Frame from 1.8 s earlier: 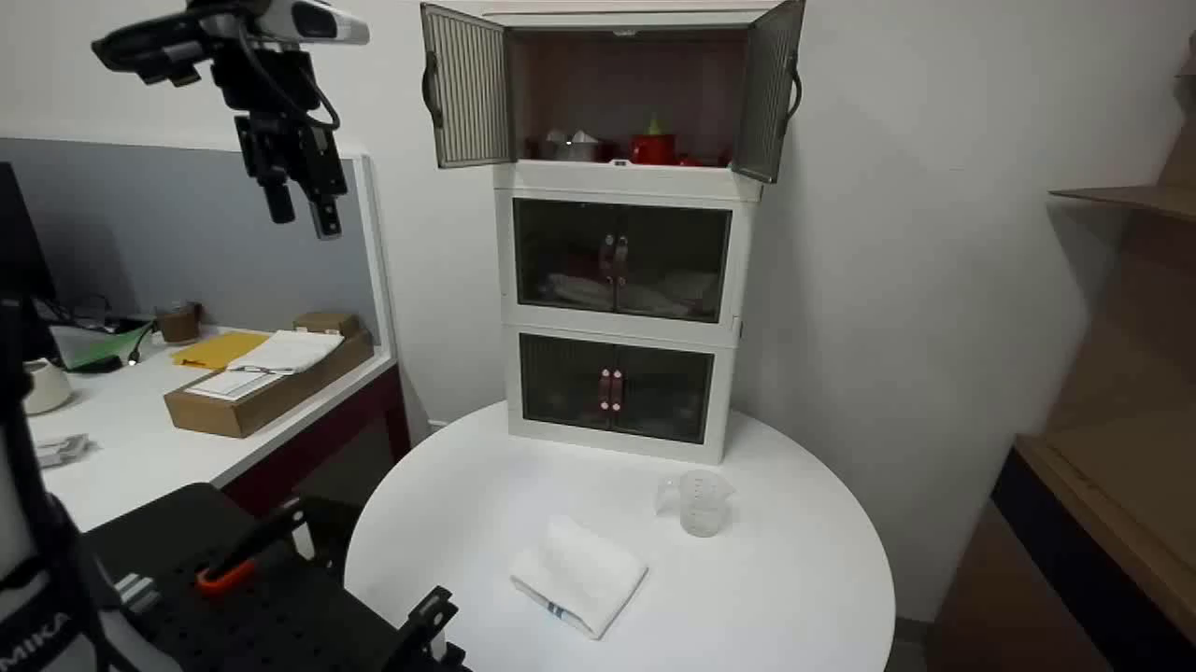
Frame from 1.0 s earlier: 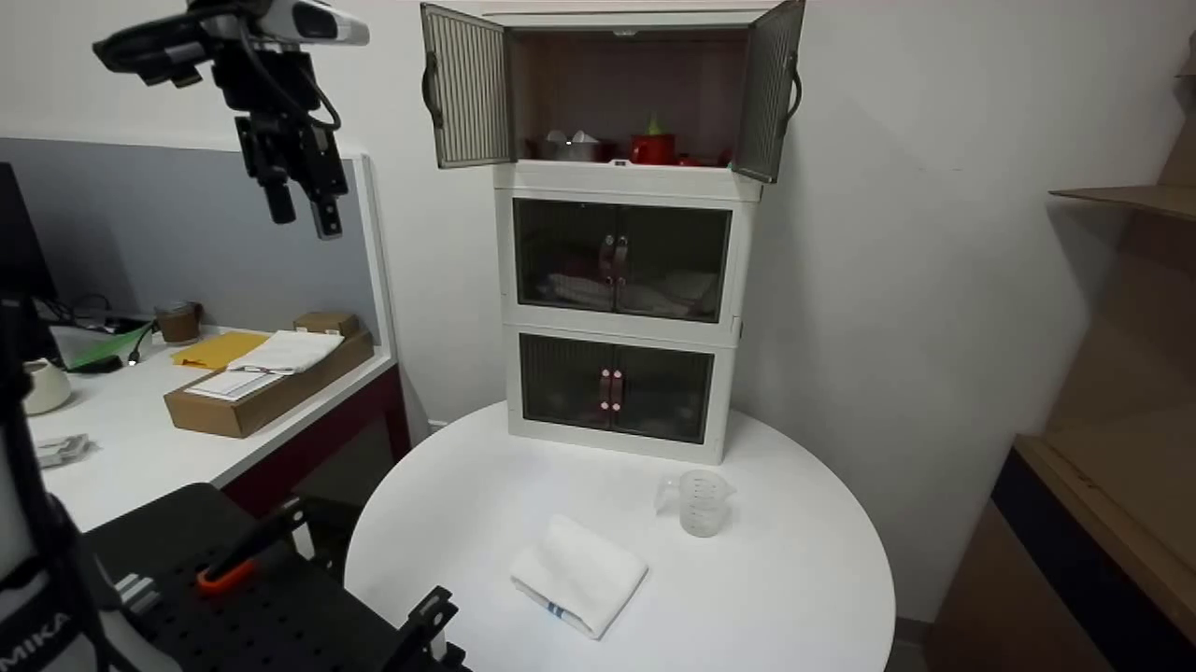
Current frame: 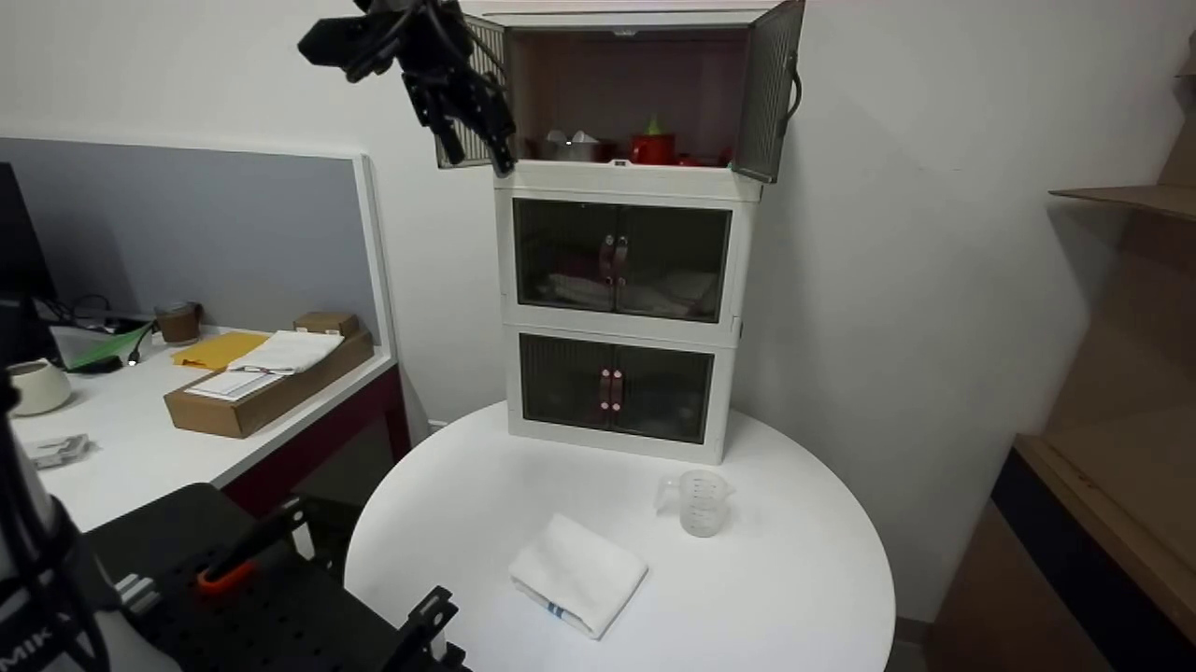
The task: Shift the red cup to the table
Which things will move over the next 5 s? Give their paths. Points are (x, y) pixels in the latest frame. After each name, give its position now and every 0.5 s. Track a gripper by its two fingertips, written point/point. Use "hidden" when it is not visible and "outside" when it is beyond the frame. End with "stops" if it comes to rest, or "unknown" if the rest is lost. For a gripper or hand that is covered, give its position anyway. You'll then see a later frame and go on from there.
gripper: (504, 174)/(460, 163) (575, 148)/(532, 133) (607, 150)/(566, 131) (615, 150)/(574, 130) (617, 152)/(576, 134) (626, 142)/(582, 128) (632, 142)/(588, 128) (643, 145)/(600, 132) (653, 153)/(611, 140) stops

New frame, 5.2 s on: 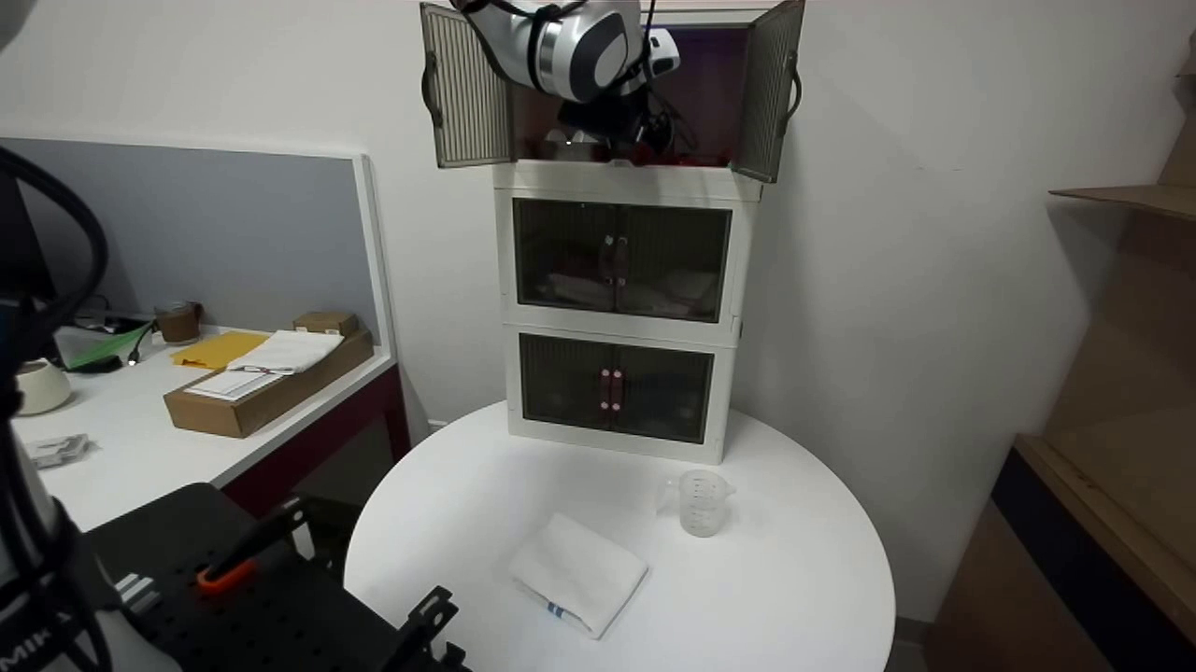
red cup: (652, 153) (652, 153) (652, 153) (653, 153) (657, 150) (660, 145) (657, 141) (655, 126) (670, 142) (692, 152) (673, 242)
green-handled utensil: hidden hidden hidden hidden hidden (663, 127) (661, 123) (661, 109) (677, 120) (692, 129) (680, 219)
gripper: (656, 158)/(616, 146) (658, 161)/(617, 149) (652, 160)/(626, 153) (640, 158)/(634, 156) (639, 158)/(633, 156) (643, 156)/(637, 154) (640, 151)/(634, 149) (637, 129)/(630, 128) (650, 145)/(643, 143) (668, 157)/(661, 156) (643, 240)/(638, 237)

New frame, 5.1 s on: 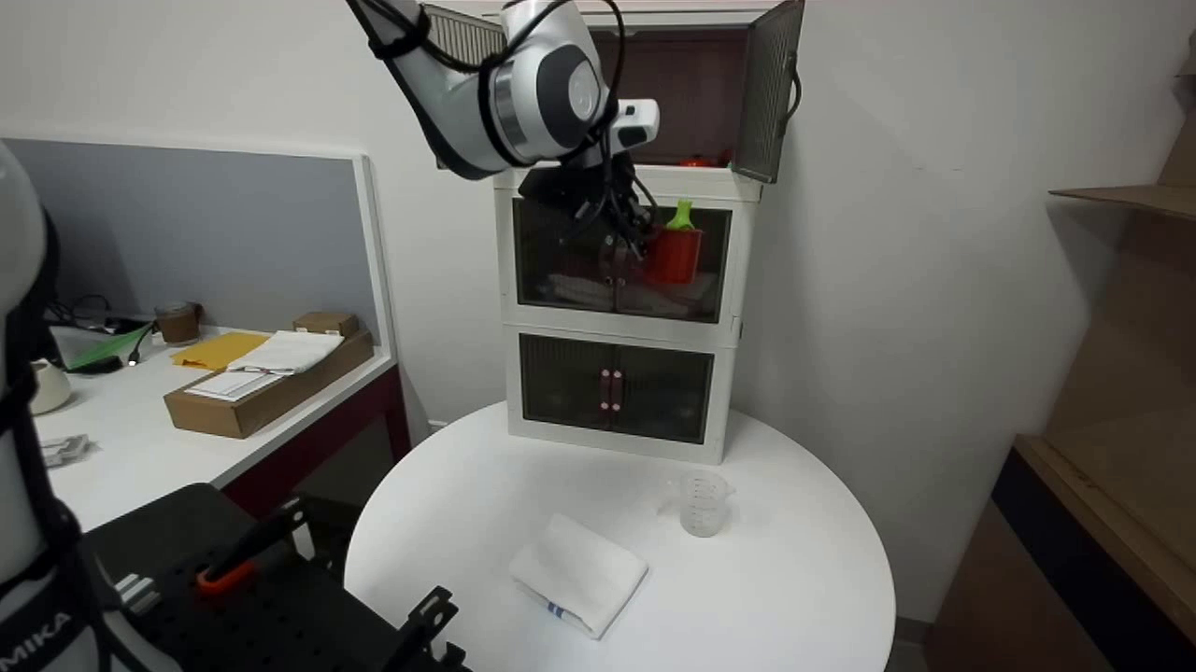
red cup: (671, 254) (703, 355) (706, 409) (691, 496) (677, 523) (671, 514) stops
green-handled utensil: (678, 231) (707, 332) (714, 388) (701, 472) (687, 500) (680, 492) (674, 491) stops
gripper: (642, 252)/(637, 249) (673, 352)/(669, 349) (678, 403)/(674, 400) (660, 490)/(657, 486) (644, 519)/(642, 514) (640, 502)/(639, 498) (634, 495)/(632, 491) (632, 497)/(624, 480) (629, 468)/(611, 446) (646, 392)/(613, 377) (618, 291)/(573, 278)

